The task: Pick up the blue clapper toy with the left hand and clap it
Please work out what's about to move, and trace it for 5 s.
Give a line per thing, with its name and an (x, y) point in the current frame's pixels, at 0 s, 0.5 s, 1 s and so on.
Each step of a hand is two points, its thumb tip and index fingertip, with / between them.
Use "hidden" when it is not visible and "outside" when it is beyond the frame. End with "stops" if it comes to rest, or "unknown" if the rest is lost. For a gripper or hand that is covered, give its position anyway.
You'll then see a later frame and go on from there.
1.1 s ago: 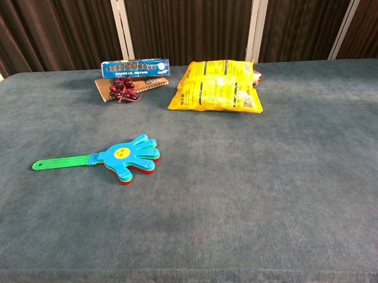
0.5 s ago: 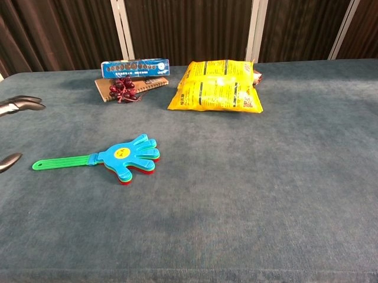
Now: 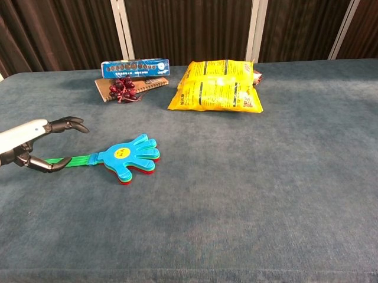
blue hand-shaped clapper toy: (112, 159) (112, 159) (112, 159) (115, 158) (120, 146) (110, 113) (86, 55) (61, 34) hidden hidden (114, 117)
left robot hand: (71, 158)/(89, 131) (81, 168)/(96, 149) (88, 168)/(100, 153) (95, 167)/(104, 153) (98, 155)/(110, 141) (91, 133)/(96, 114) (60, 91)/(65, 64) (41, 68)/(46, 53) (48, 100)/(62, 79) (18, 45)/(28, 24) (84, 132)/(97, 112)

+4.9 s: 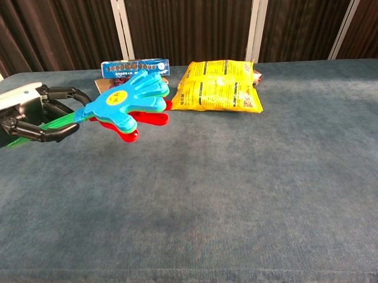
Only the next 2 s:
blue hand-shaped clapper toy: (110, 109) (125, 139) (129, 154) (133, 154) (133, 154)
left robot hand: (79, 125)/(92, 104) (100, 150)/(111, 134) (105, 159)/(115, 141) (98, 148)/(119, 101) outside

